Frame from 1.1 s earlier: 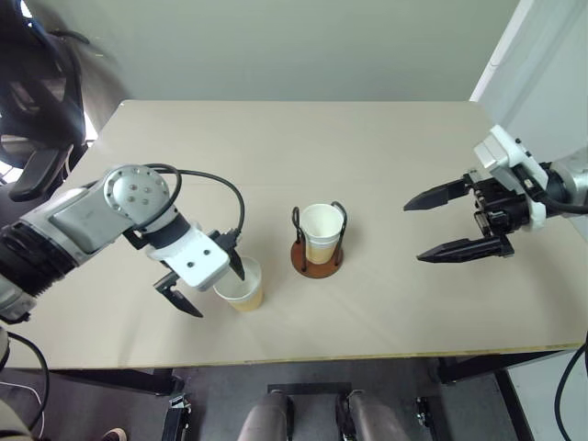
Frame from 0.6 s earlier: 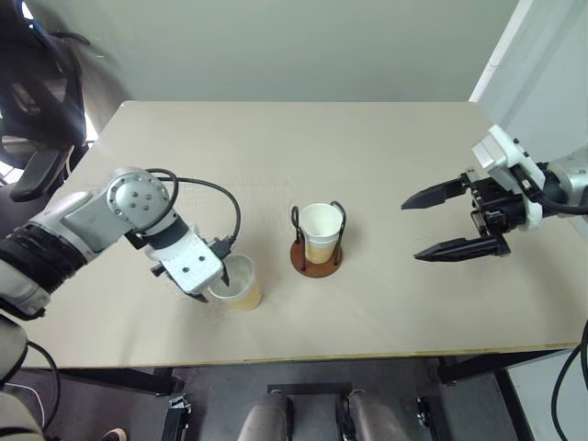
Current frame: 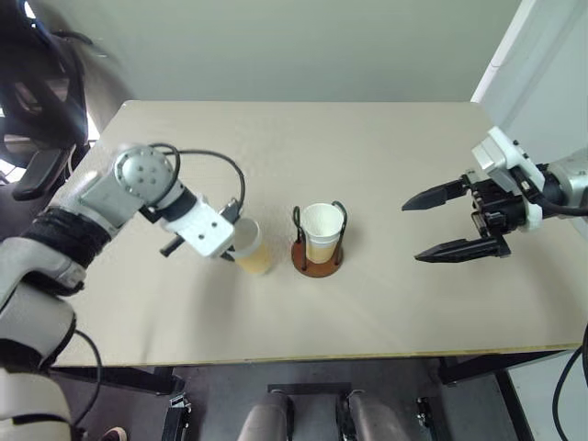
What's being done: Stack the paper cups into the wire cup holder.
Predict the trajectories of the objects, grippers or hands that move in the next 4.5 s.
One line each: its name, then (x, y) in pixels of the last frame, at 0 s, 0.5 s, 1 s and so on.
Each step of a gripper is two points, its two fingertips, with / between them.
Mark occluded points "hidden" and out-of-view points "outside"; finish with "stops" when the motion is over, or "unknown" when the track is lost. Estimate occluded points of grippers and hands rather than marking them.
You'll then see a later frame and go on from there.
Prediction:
white and tan paper cup: (248, 246) (277, 187) (308, 147) (320, 160) (332, 174) (332, 192) (326, 196) (326, 209) (327, 222) (323, 222)
left gripper: (234, 260)/(236, 252) (266, 205)/(266, 195) (299, 170)/(296, 157) (308, 181)/(307, 168) (318, 193)/(318, 179) (316, 209)/(317, 195) (310, 211)/(311, 198) (306, 216)/(322, 195) (324, 154)/(330, 114) (287, 115)/(261, 81)
right gripper: (414, 257)/(401, 209) (419, 260)/(406, 210) (426, 261)/(412, 211) (435, 265)/(419, 215) (444, 268)/(427, 218) (445, 270)/(427, 219) (442, 270)/(425, 220) (441, 272)/(424, 223) (432, 266)/(420, 220) (415, 206)/(426, 175)

